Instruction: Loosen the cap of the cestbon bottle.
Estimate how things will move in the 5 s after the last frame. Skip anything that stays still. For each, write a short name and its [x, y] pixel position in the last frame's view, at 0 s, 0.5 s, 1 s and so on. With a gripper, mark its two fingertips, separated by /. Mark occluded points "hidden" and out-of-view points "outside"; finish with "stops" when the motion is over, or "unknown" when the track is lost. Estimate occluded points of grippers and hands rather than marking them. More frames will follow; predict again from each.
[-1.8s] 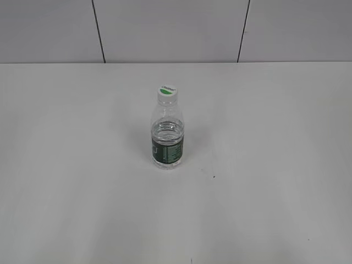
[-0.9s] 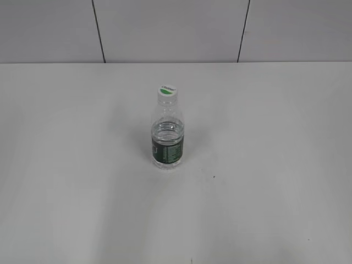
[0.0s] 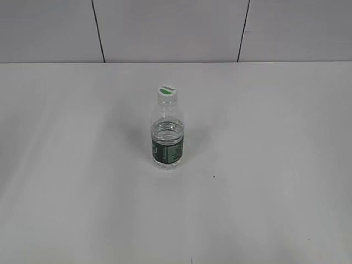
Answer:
robot's left gripper: outside outside/[28, 75] [54, 94]/[76, 104] [96, 117]/[110, 135] [112, 112]/[123, 134] [136, 118]/[145, 141] [151, 122]/[159, 143] [162, 127]/[171, 149] [166, 129]/[177, 150] [170, 134]/[181, 154] [173, 133]/[182, 148]

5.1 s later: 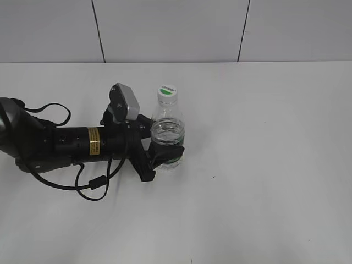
robot's left gripper: [174, 133]/[181, 148] [174, 133]/[181, 147] [174, 133]/[181, 148] [174, 133]/[182, 148] [174, 133]/[182, 148] [175, 135]/[182, 150] [175, 135]/[182, 150] [175, 135]/[182, 150] [175, 135]/[182, 150] [177, 140]/[183, 156] [177, 140]/[183, 156]
robot's right gripper: outside outside outside outside [351, 65]/outside [241, 60]/[261, 54] [178, 70]/[199, 66] [154, 91]/[174, 86] [157, 89]/[176, 82] [159, 96]/[178, 88] [163, 102]/[182, 94]

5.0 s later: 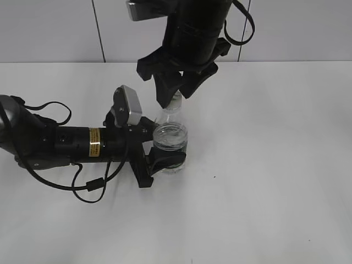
clear water bottle with green label: [171, 136] [171, 136] [171, 136] [171, 136] [171, 136] [171, 136] [171, 136] [171, 136] [174, 136] [178, 136] [197, 138]
white bottle cap with green logo: [172, 98] [172, 98] [172, 97] [179, 86] [195, 61] [216, 41] [256, 46] [307, 79] [295, 102] [283, 125] [274, 142]
robot's left gripper: [177, 140]/[183, 156] [177, 140]/[183, 156] [177, 139]/[183, 155] [177, 139]/[183, 155] [177, 140]/[183, 156] [177, 140]/[183, 156] [177, 140]/[183, 156] [177, 140]/[183, 156] [177, 140]/[183, 156] [181, 140]/[187, 157] [203, 142]/[212, 158]
robot's right gripper: [163, 102]/[182, 94] [165, 102]/[179, 95] [175, 103]/[175, 89] [180, 99]/[170, 85] [180, 69]/[171, 54] [207, 45]/[212, 29] [249, 48]/[262, 38] [302, 89]/[317, 83] [295, 120]/[310, 117] [273, 141]/[286, 138] [267, 143]/[280, 140]

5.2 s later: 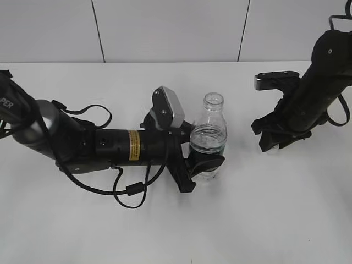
clear water bottle with green label: [208, 139] [206, 140] [206, 140] [205, 141] [203, 141] stops
white bottle cap with green logo: [271, 147] [266, 146] [265, 148] stops
robot's left gripper: [212, 140]/[220, 157] [210, 141]/[218, 158] [210, 141]/[218, 158] [209, 141]/[218, 158] [212, 138]/[223, 163] [194, 139]/[201, 165] [161, 111]/[168, 135] [106, 81]/[123, 98] [50, 83]/[75, 95] [28, 88]/[57, 95] [11, 90]/[42, 96]
robot's right gripper: [265, 148]/[277, 145] [260, 146]/[272, 143] [259, 147]/[274, 143] [255, 148]/[278, 141] [258, 129]/[282, 122] [266, 117]/[291, 110] [268, 116]/[294, 108] [271, 108]/[296, 98] [296, 82]/[324, 70] [344, 77]/outside outside

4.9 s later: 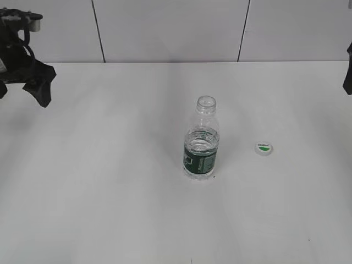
robot's left gripper: [14, 93]/[44, 99] outside/[22, 114] outside outside outside outside stops
robot's right gripper: [351, 90]/outside outside outside outside outside outside stops

